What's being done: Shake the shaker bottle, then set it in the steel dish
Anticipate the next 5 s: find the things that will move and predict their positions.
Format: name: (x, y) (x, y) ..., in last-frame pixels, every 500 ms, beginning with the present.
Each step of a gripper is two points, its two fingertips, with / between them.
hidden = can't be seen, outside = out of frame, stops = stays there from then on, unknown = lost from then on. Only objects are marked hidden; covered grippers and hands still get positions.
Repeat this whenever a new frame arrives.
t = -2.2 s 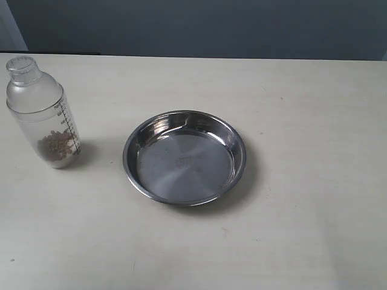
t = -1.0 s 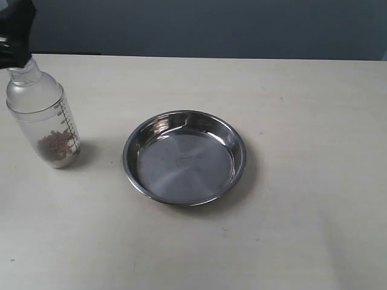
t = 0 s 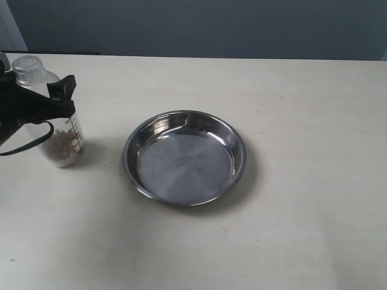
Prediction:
clear plastic shaker bottle: (48, 112) (52, 115) (57, 118) (59, 120) (59, 120) (54, 115) (58, 111) (60, 110) (60, 110) (62, 110) (65, 109)
robot's left gripper: (27, 71)/(74, 77) (35, 73)/(81, 81) (36, 79)/(83, 89) (44, 102)/(91, 114) (44, 113)/(91, 124) (33, 116)/(80, 118) (46, 115)/(89, 118) (46, 115)/(89, 117) (47, 115)/(90, 118) (50, 112)/(93, 118) (54, 114)/(95, 116)

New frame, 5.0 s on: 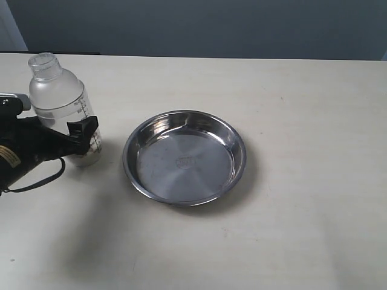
clear plastic shaker bottle: (65, 109) (67, 110) (79, 106) (92, 71) (81, 66) (113, 47) (163, 42) (180, 59) (177, 56) (176, 59) (176, 67)
robot's left gripper: (54, 114)/(95, 116) (57, 114)/(98, 118) (71, 106)/(110, 115) (91, 73)/(127, 94) (78, 69)/(117, 82) (124, 42)/(160, 62) (163, 62)/(198, 87) (167, 53)/(207, 84) (167, 97)/(204, 119) (164, 71)/(204, 98) (165, 95)/(202, 118)

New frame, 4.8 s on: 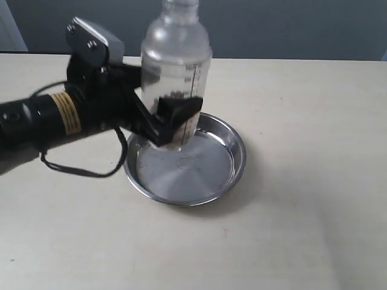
clear plastic shaker bottle: (176, 73) (177, 61) (181, 61) (190, 80) (174, 68) (155, 76) (168, 77) (178, 73) (188, 21) (207, 19) (194, 52)
robot's left gripper: (164, 69)/(203, 97) (167, 47)/(209, 73) (173, 86)/(210, 110) (176, 92)/(213, 119) (136, 59)/(181, 75) (161, 88)/(204, 108) (146, 81)/(191, 93) (173, 85)/(214, 108) (174, 15)/(225, 37) (195, 25)/(245, 46) (182, 50)/(230, 69)

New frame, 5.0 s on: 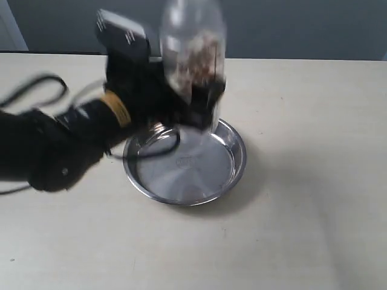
clear plastic shaker bottle: (193, 54) (189, 66) (184, 77) (190, 21) (183, 7) (178, 69) (182, 33) (182, 4) (174, 19) (174, 58) (181, 70)
robot's left gripper: (181, 75)/(226, 93) (184, 78)/(227, 106) (179, 56)/(225, 81) (171, 4)/(225, 31) (165, 0)/(220, 22) (163, 74)/(209, 95) (178, 14)/(232, 39) (166, 49)/(215, 69) (159, 26)/(212, 48) (159, 52)/(208, 73) (170, 57)/(216, 81)

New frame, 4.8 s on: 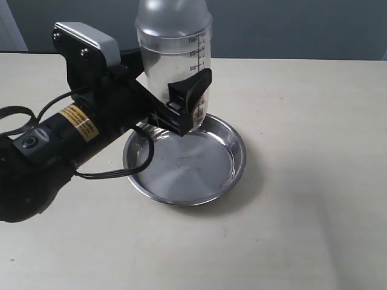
clear plastic shaker bottle: (175, 52) (190, 98) (186, 104) (188, 108) (189, 110) (185, 117) (171, 123) stops
robot's left gripper: (161, 47)/(210, 70) (174, 98)/(215, 120) (171, 102)/(211, 122) (172, 106)/(212, 123) (173, 107)/(212, 124) (171, 112)/(209, 130) (160, 113)/(203, 133) (159, 100)/(203, 122) (146, 55)/(198, 77) outside (88, 3)/(97, 6)

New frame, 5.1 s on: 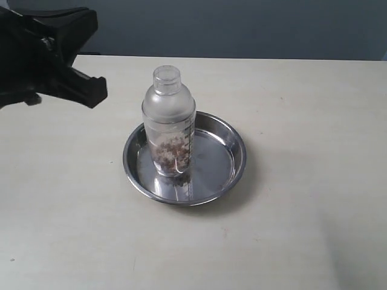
robot's left gripper: (87, 7)/(88, 7) (42, 35)/(43, 35) (16, 37)/(16, 37) (7, 35)/(7, 35) outside outside outside outside stops

